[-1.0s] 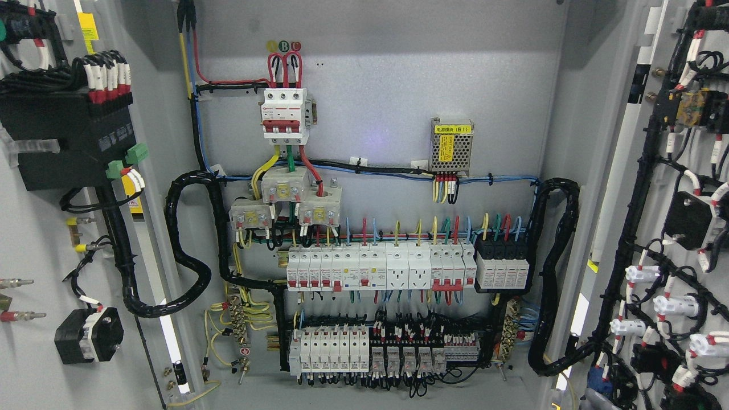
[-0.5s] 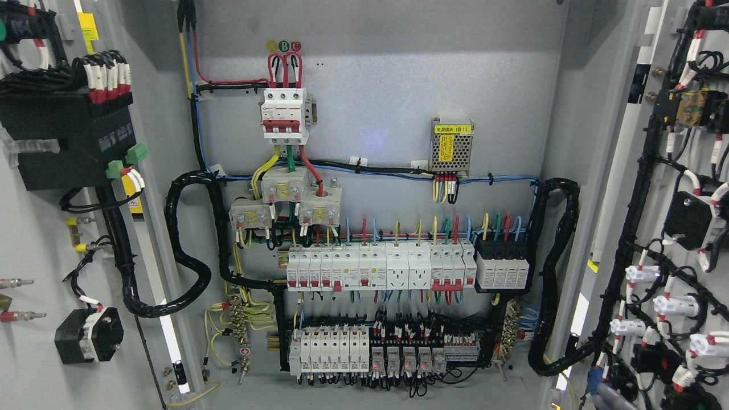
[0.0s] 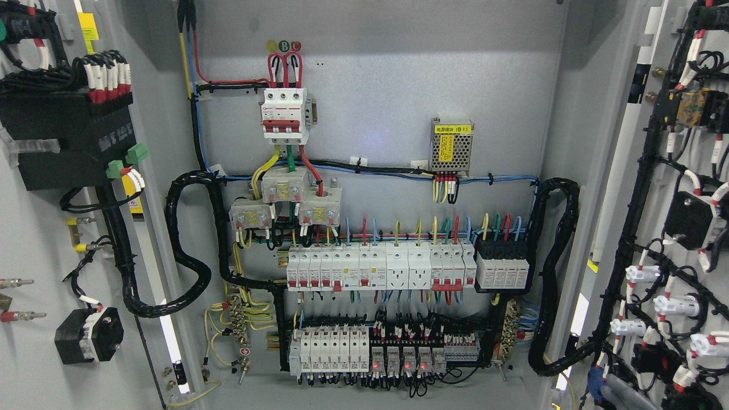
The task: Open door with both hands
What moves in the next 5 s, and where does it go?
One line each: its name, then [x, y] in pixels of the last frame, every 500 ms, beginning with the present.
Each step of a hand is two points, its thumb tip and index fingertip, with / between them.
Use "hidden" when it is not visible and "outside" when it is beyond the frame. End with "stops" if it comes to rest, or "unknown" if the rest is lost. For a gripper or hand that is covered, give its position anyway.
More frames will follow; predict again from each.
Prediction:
grey cabinet door with black meter: [71, 212] [67, 214] [64, 216] [59, 219] [56, 221] [53, 223] [51, 226] stops
grey cabinet door with wired switches: [666, 222] [670, 224] [673, 227] [677, 229] stops
right robot hand: [665, 409]/[607, 377] [692, 409]/[646, 377] [718, 409]/[685, 377] [728, 409]/[715, 379] outside outside outside outside outside outside outside

